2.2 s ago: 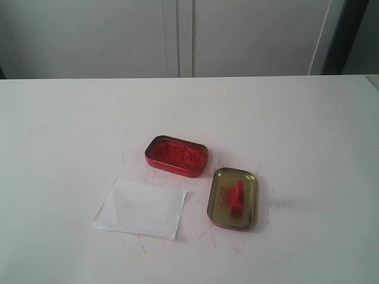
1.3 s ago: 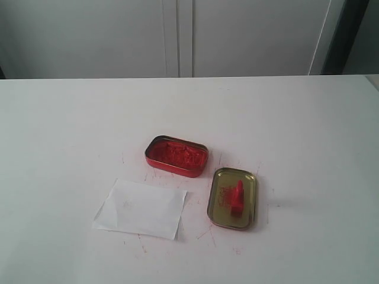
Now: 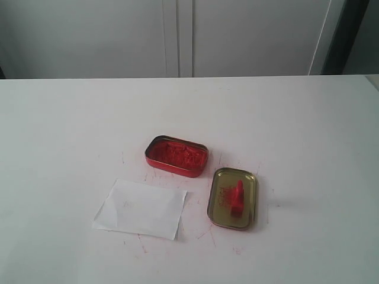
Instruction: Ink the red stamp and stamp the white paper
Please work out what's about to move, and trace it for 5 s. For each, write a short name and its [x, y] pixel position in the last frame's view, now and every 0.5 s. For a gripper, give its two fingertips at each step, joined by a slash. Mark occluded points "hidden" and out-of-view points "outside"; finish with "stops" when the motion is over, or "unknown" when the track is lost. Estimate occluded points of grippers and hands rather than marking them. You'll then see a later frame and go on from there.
robot's right gripper: outside outside outside outside outside [325, 165]/[325, 165] [280, 172]/[280, 172] [243, 168]/[243, 168] [235, 181]/[235, 181] [233, 182]/[250, 183] [225, 188]/[242, 189]

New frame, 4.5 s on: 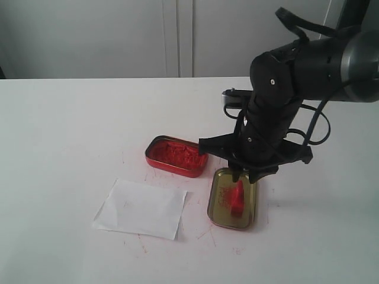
red stamp: [237, 199] [237, 199] [237, 200] [237, 200] [229, 166] [221, 133] [207, 132] [201, 138] [197, 144] [193, 150] [193, 156]
robot's right gripper: [233, 182]/[250, 183] [225, 188]/[242, 189] [225, 198]/[241, 199] [232, 198]/[239, 199] [235, 174]/[243, 175] [218, 131]/[225, 131] [203, 131]/[209, 131] [184, 140]/[190, 139] [181, 148]/[187, 147] [191, 147]/[197, 146] [189, 158]/[194, 157]

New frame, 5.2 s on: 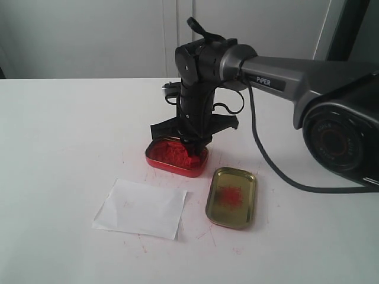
red stamp: [193, 156] [193, 156] [191, 153] [189, 143] [189, 140] [189, 140] [189, 140] [184, 143] [179, 146] [162, 154] [142, 170]
red ink tin: [176, 156] [176, 156] [175, 153] [173, 147] [174, 146] [174, 146] [174, 146] [177, 148] [181, 150] stops
robot's right gripper: [190, 161]/[196, 160] [190, 161]/[196, 161] [185, 152]/[191, 151] [184, 142]/[189, 142] [185, 141]/[190, 141] [185, 141]/[191, 141] [185, 141]/[191, 140] [193, 141]/[198, 140] [192, 144]/[198, 143] [159, 153]/[165, 151] [139, 169]/[146, 166]

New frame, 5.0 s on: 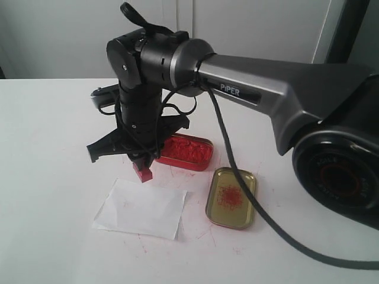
red stamp: [142, 170] [136, 180] [130, 182] [125, 183] [121, 182] [120, 180] [122, 182] [123, 184] [126, 190] stops
robot's right gripper: [139, 169]/[146, 166] [133, 179]/[139, 176] [132, 182]/[139, 179] [123, 186]/[129, 183] [119, 182]/[125, 179] [118, 180]/[124, 178] [119, 181]/[126, 178] [120, 181]/[126, 179] [120, 183]/[127, 180] [129, 202]/[135, 199] [129, 201]/[135, 199]

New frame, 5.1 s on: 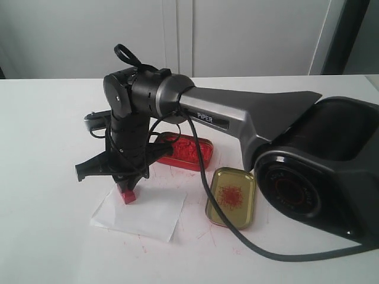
red stamp: [127, 192] [127, 192] [129, 188] [136, 184] [134, 183] [125, 187] [127, 185] [129, 185] [127, 155] [121, 132] [115, 144]
white paper: [141, 209] [140, 210] [140, 206] [149, 203] [148, 203] [140, 206] stops
robot's right gripper: [129, 201]/[135, 198] [127, 197]/[133, 195] [127, 189]/[133, 187] [132, 184]/[138, 182] [129, 182]/[136, 180] [121, 186]/[127, 185] [123, 186]/[129, 183] [124, 185]/[130, 182] [119, 163]/[125, 162] [112, 129]/[118, 130] [109, 145]/[114, 147]

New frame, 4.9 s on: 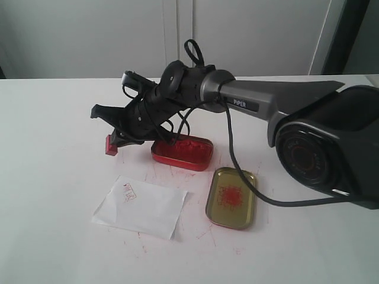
red stamp: [115, 143] [115, 145] [120, 151] [122, 152] [125, 152] [127, 151] [131, 152] stops
robot's right gripper: [108, 144]/[114, 145] [108, 145]/[114, 147] [112, 148]/[119, 150] [115, 151]/[125, 153] [121, 153]/[134, 156] [123, 147]/[139, 150] [128, 142]/[144, 144] [136, 136]/[142, 136] [147, 145]/[148, 145] [172, 137]/[172, 137] [212, 129]/[212, 129]

